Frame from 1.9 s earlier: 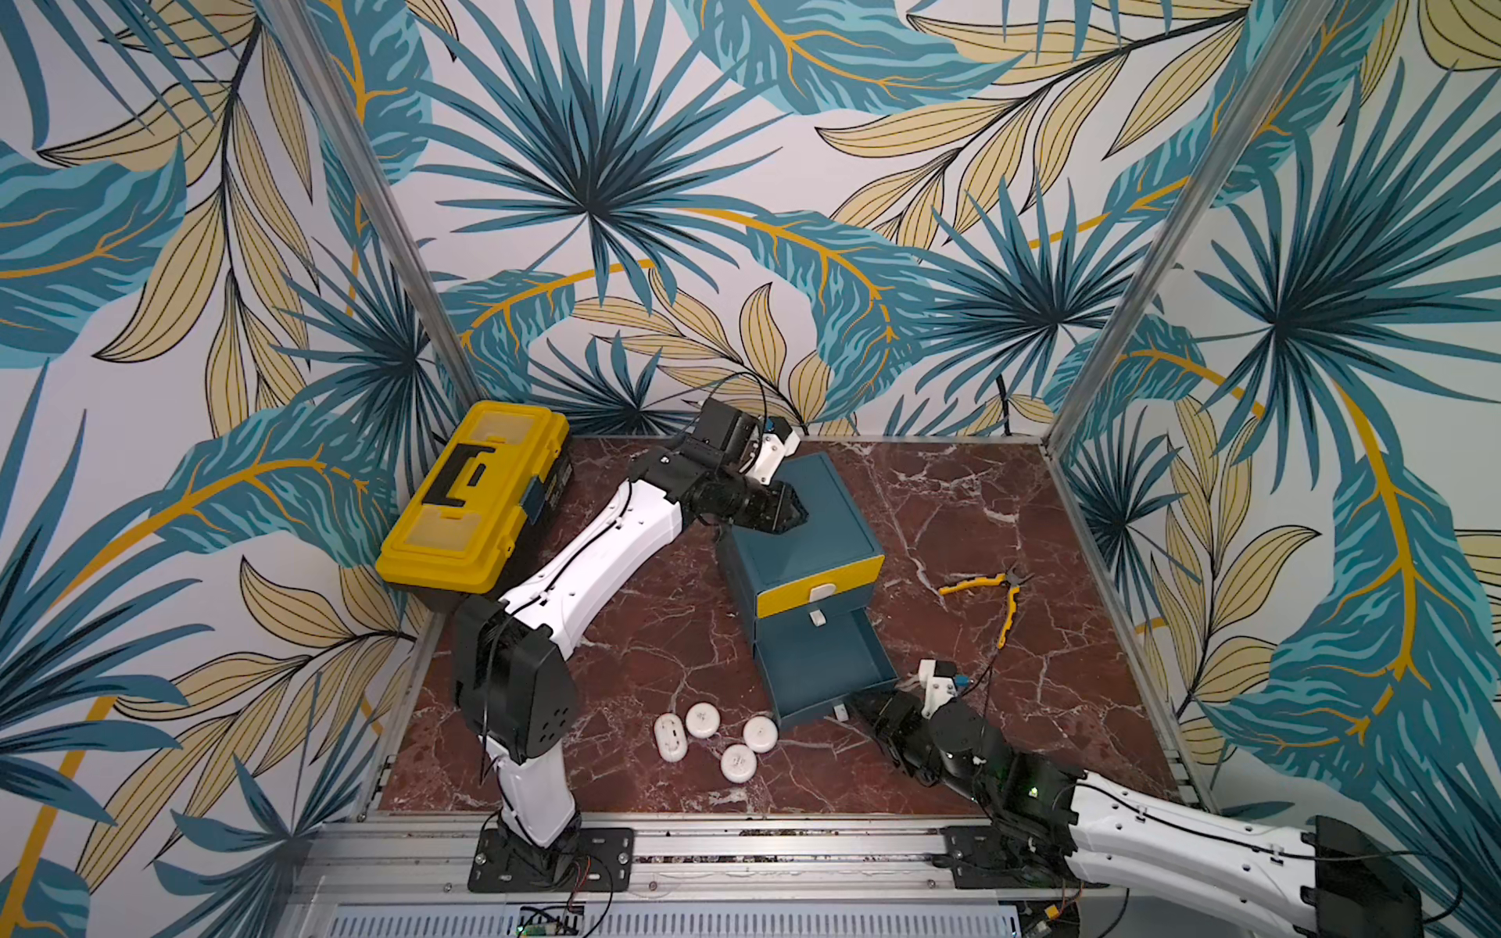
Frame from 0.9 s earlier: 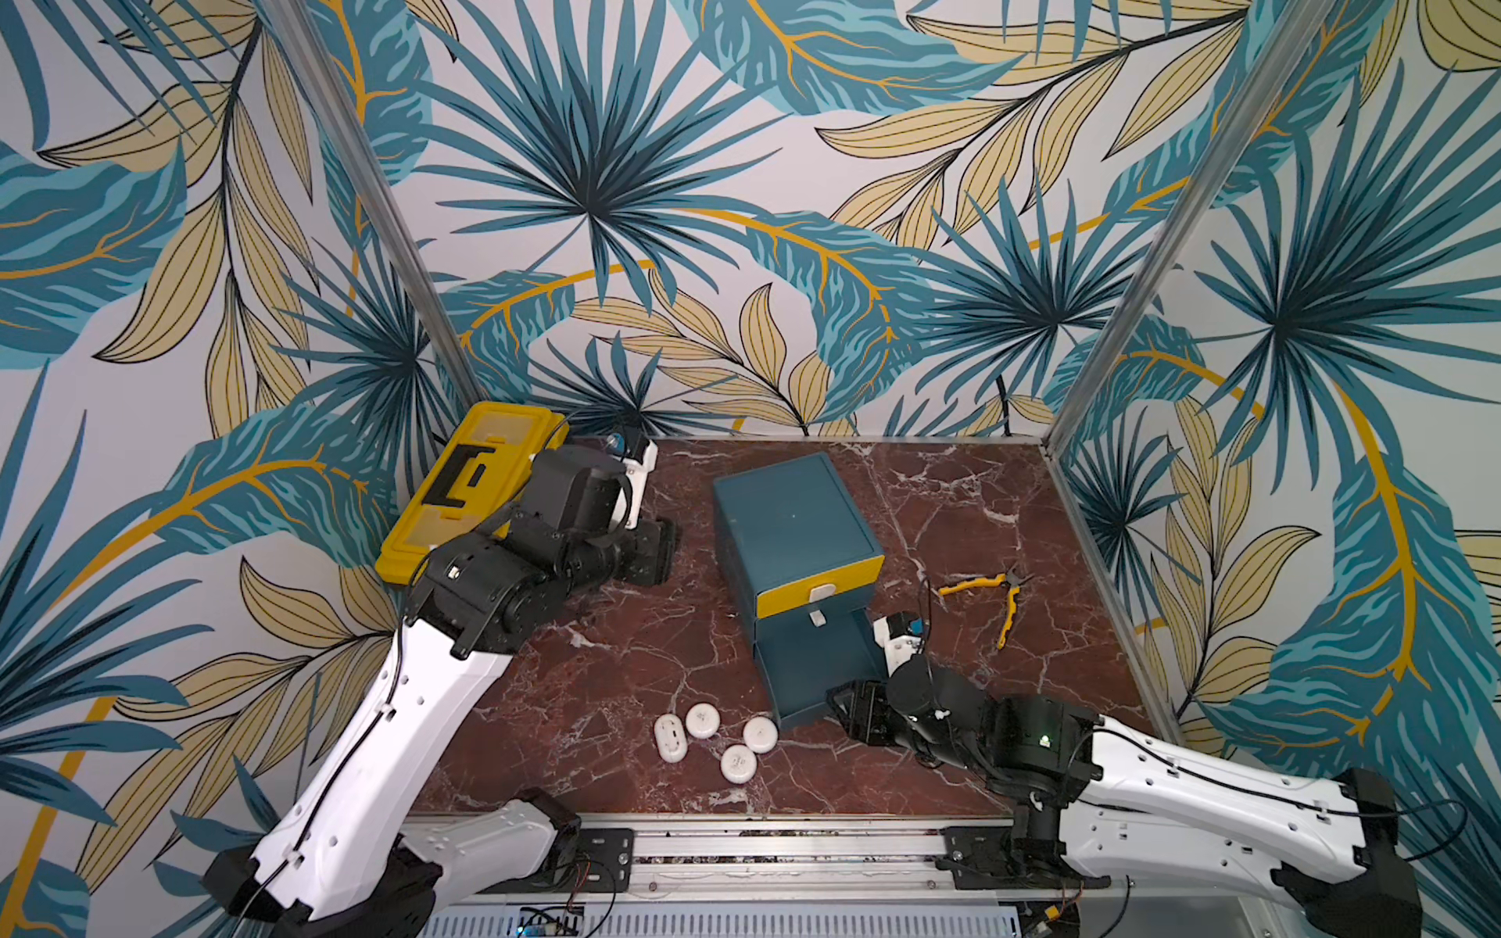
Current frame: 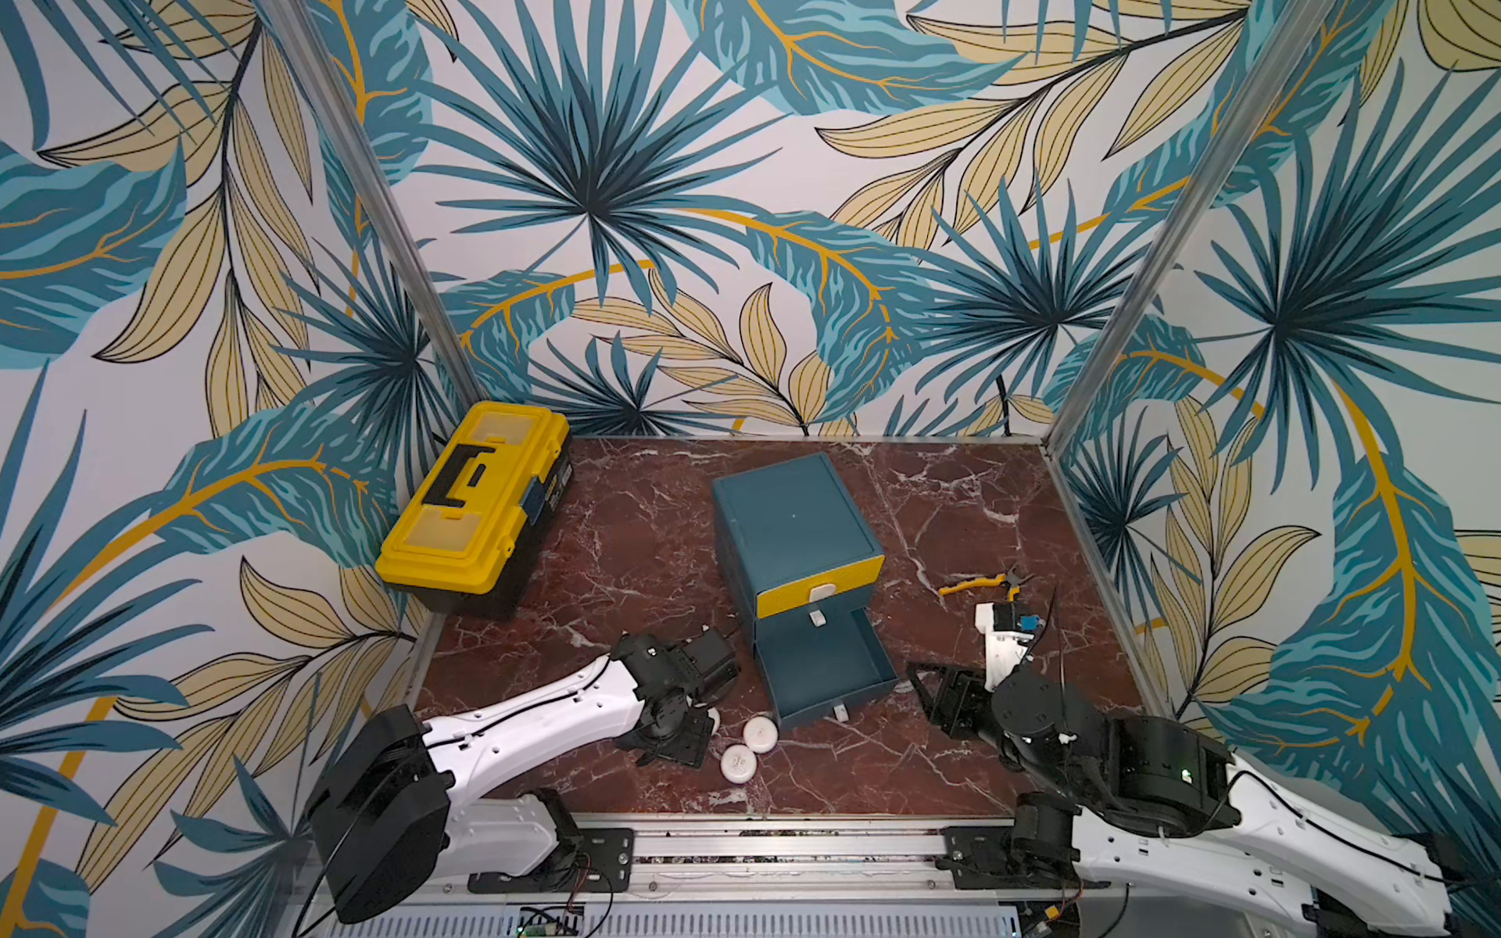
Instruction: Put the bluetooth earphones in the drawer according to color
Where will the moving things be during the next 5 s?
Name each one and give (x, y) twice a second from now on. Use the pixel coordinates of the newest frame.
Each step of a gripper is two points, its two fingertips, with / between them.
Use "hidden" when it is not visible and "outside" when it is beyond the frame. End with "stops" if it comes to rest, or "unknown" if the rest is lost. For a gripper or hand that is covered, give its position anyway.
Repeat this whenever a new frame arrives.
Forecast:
robot's left gripper: (644, 741)/(692, 754) (647, 746)/(692, 748) (650, 744)/(683, 744) (652, 741)/(678, 742) (703, 706)/(729, 712) (784, 682)/(808, 697) (835, 657)/(857, 674) (838, 650)/(858, 667) (838, 658)/(857, 676) (831, 649)/(856, 676) (815, 592)/(851, 620)
robot's right gripper: (908, 666)/(937, 670) (916, 666)/(945, 670) (917, 668)/(947, 671) (916, 668)/(946, 672) (919, 667)/(949, 670) (924, 666)/(954, 670) (936, 667)/(965, 672) stops

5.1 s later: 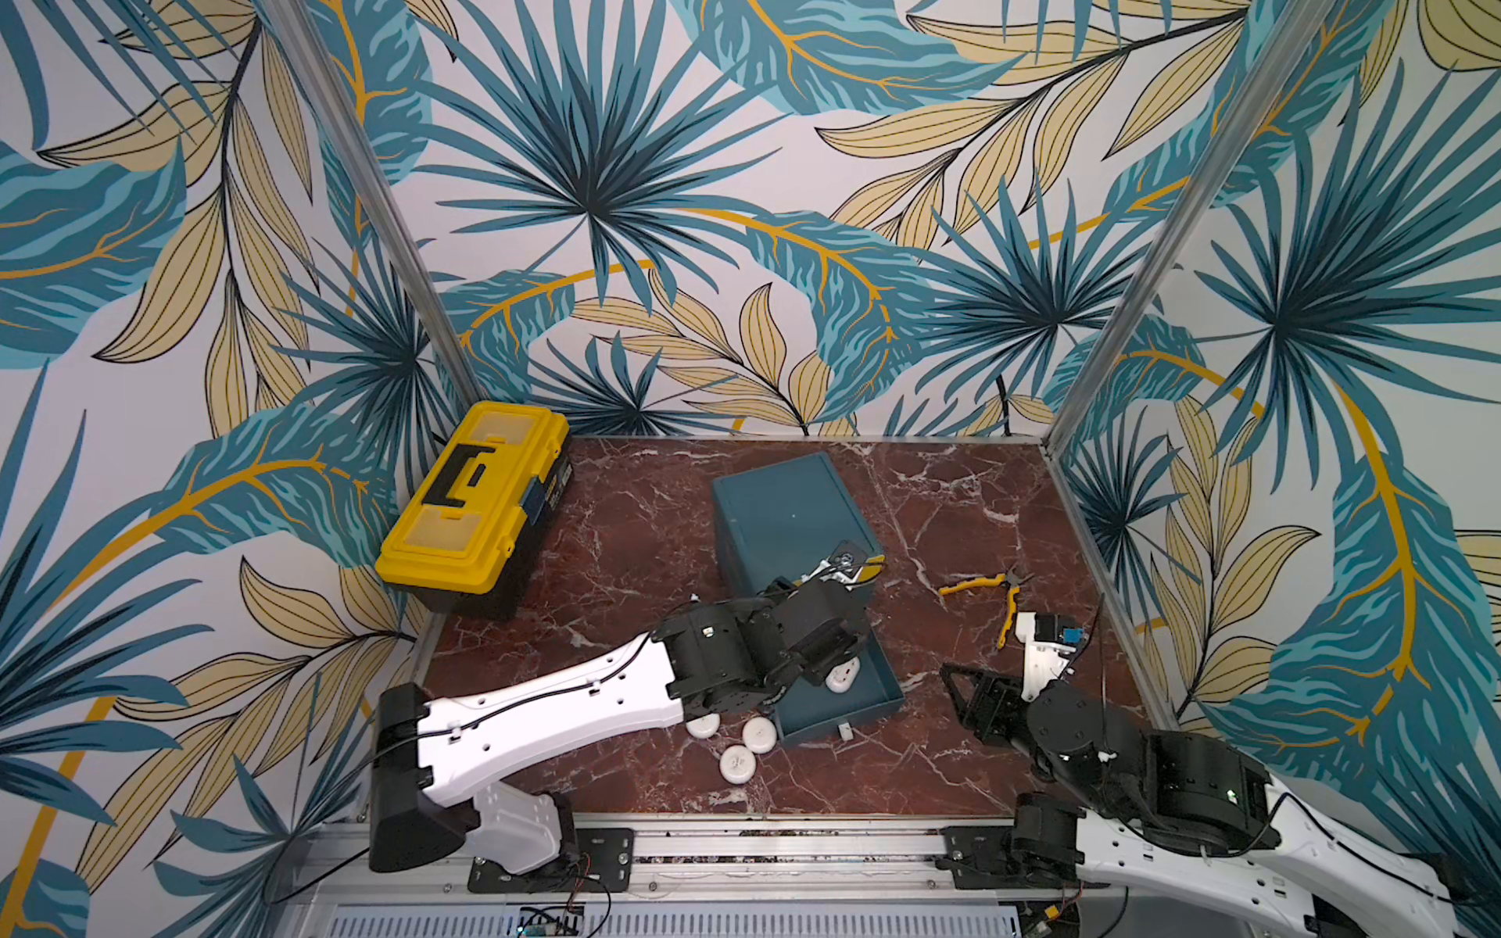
robot's left gripper: (799, 595)/(837, 623) (663, 684)/(712, 709) (690, 720)/(738, 740) (678, 715)/(728, 732) (680, 720)/(723, 734) (690, 722)/(726, 734) (689, 714)/(720, 725) (724, 694)/(756, 711) (806, 668)/(834, 688) (789, 659)/(817, 677) (787, 670)/(815, 689)

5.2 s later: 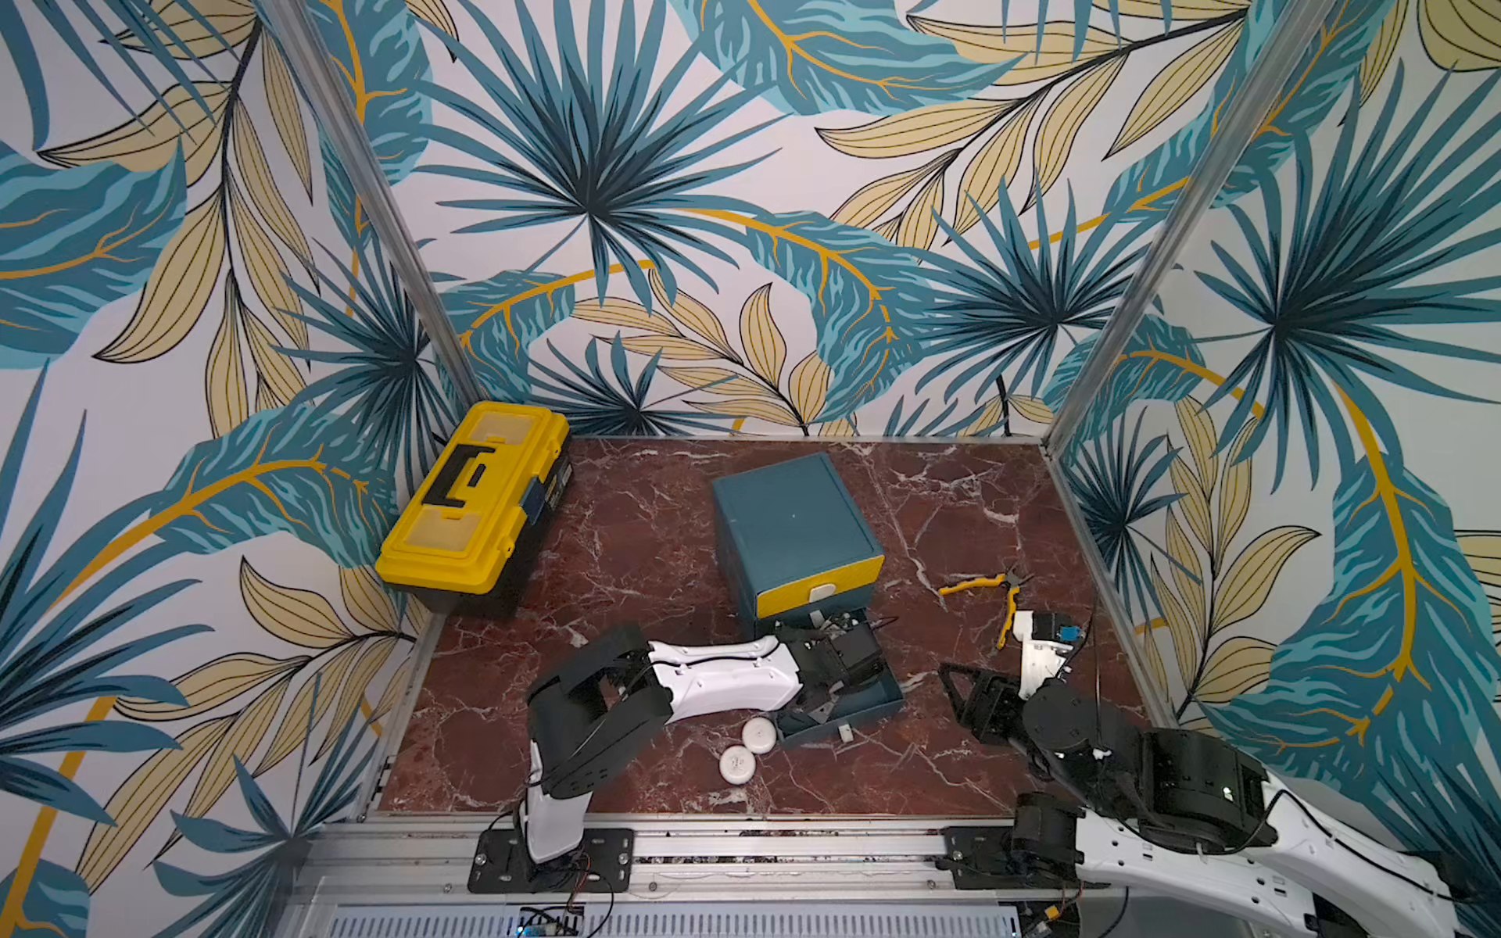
white round earphone case: (736, 762) (736, 762) (736, 762) hidden hidden hidden hidden hidden hidden hidden (814, 699)
robot's left gripper: (786, 670)/(817, 690) (782, 655)/(820, 683) (699, 705)/(747, 736) (711, 747)/(759, 778) (717, 757)/(762, 784) (721, 762)/(750, 780) (712, 740)/(742, 760) (785, 690)/(814, 715) (820, 675)/(846, 698) (806, 681)/(833, 706) (809, 660)/(842, 693)

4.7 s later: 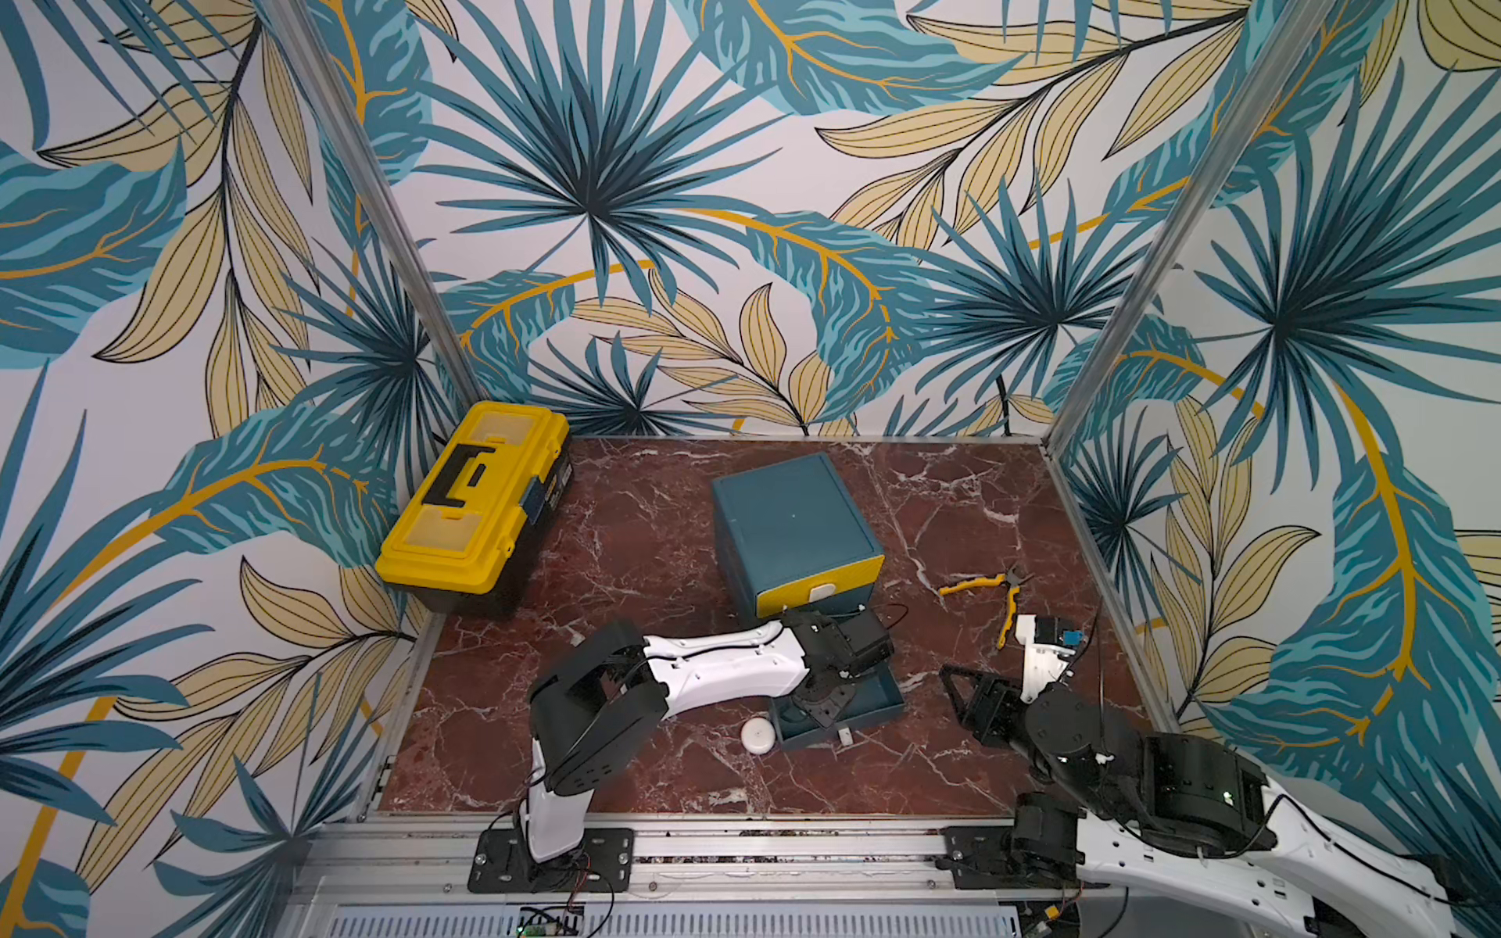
robot's left gripper: (799, 682)/(829, 708) (809, 640)/(847, 676) (712, 697)/(756, 737) (723, 720)/(766, 768) (735, 716)/(773, 760) (741, 721)/(773, 758) (737, 730)/(762, 758) (731, 717)/(766, 757) (740, 723)/(772, 762) (742, 718)/(772, 755) (740, 727)/(762, 754)

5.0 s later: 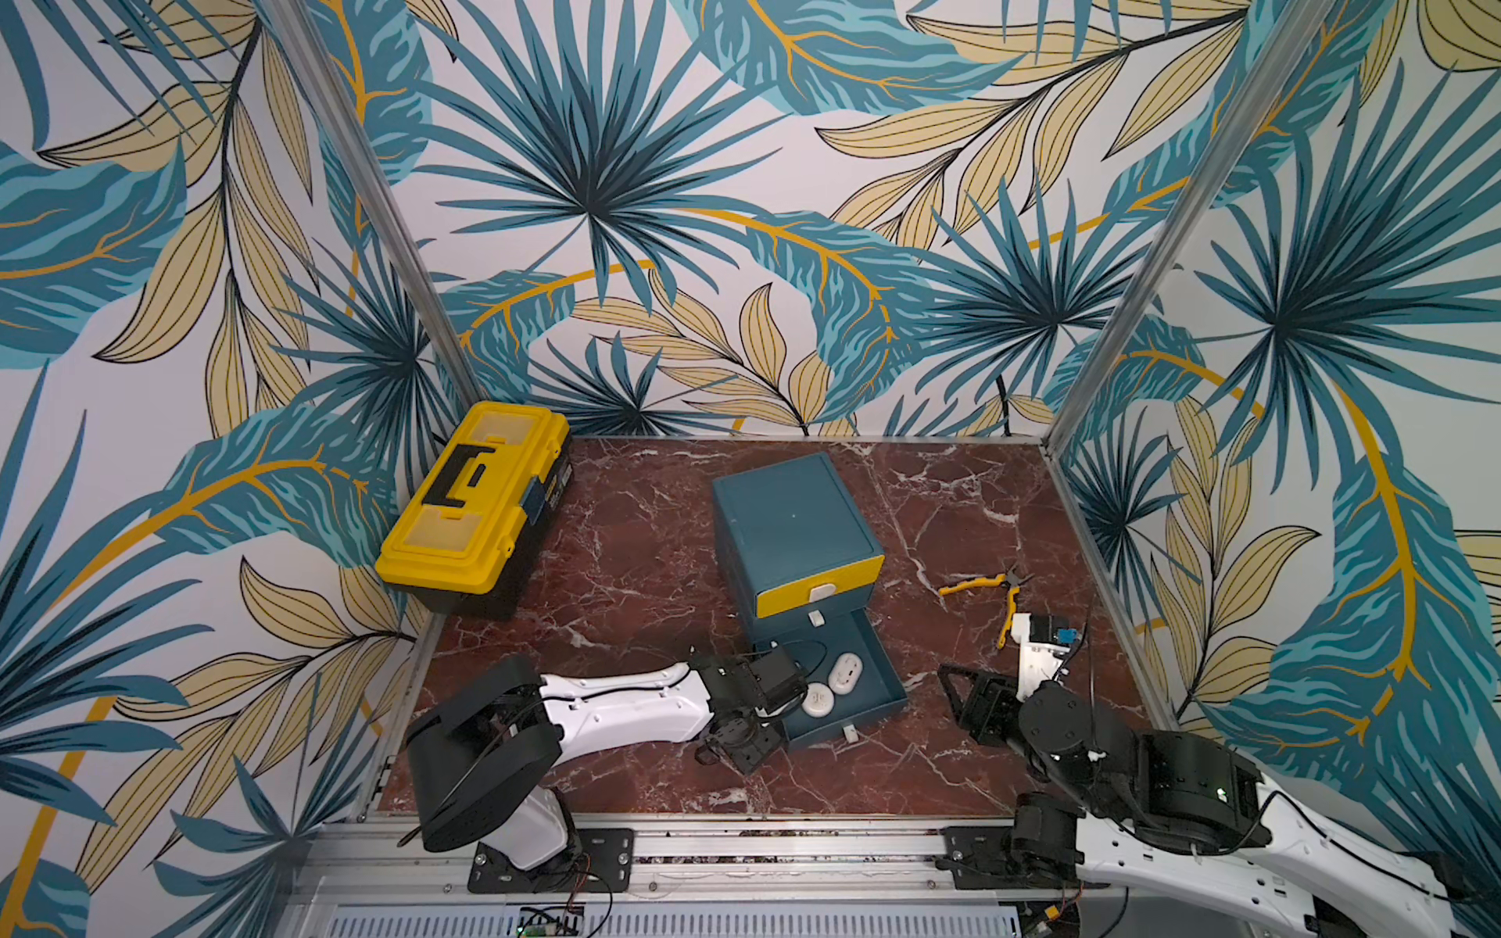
robot's left gripper: (740, 727)/(762, 754) (764, 690)/(788, 721) (836, 654)/(857, 685) (814, 634)/(833, 666) (819, 622)/(842, 661) (789, 554)/(811, 574) (791, 529)/(798, 534) stops
robot's right gripper: (940, 669)/(971, 674) (940, 669)/(971, 674) (945, 668)/(975, 673) (948, 667)/(978, 673) (945, 667)/(975, 672) (922, 692)/(924, 692) (885, 735)/(887, 735) (869, 760)/(871, 760) (868, 738)/(870, 738) (860, 729)/(862, 729) (842, 703)/(844, 703)

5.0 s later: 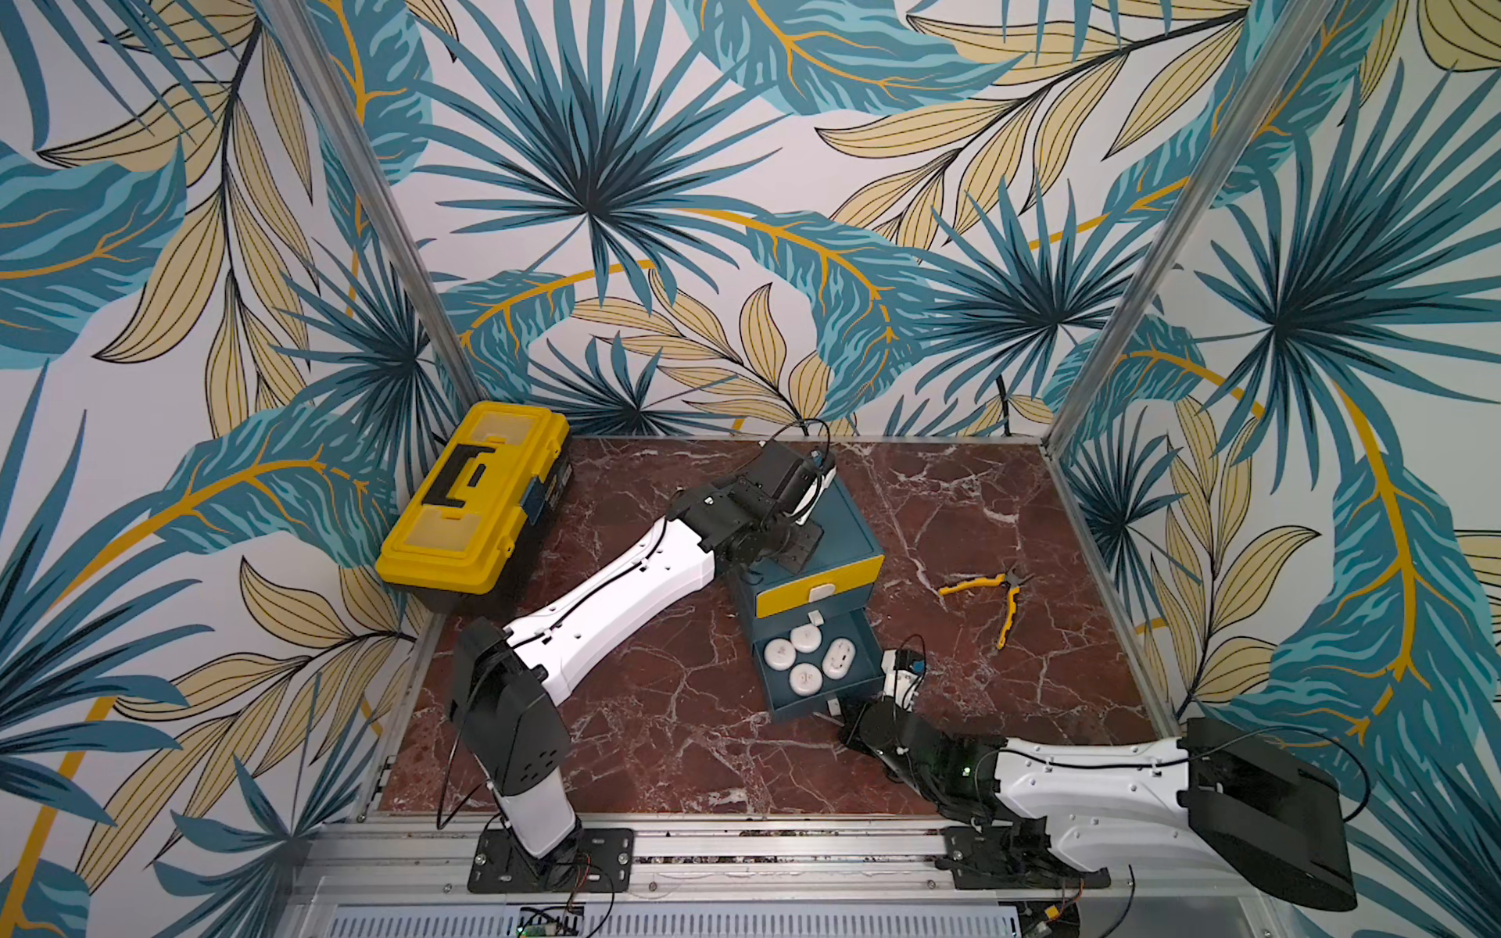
teal drawer: (818, 657) (812, 642) (806, 627) (803, 618) stops
robot's left gripper: (799, 534)/(806, 538) (801, 534)/(807, 539) (801, 535)/(808, 539) (800, 534)/(807, 539) (783, 523)/(803, 536) (708, 534)/(719, 538) (694, 571)/(701, 571) (703, 525)/(717, 527) (573, 561)/(633, 556) (517, 592)/(581, 576) (540, 581)/(600, 572)
robot's right gripper: (842, 703)/(844, 703) (829, 676)/(831, 677) (815, 652)/(817, 653) (808, 640)/(810, 641) (787, 634)/(805, 641) (917, 617)/(919, 618) (913, 583)/(914, 585) (879, 564)/(881, 565) (926, 560)/(965, 571) (967, 571)/(1015, 582) (970, 543)/(1021, 556)

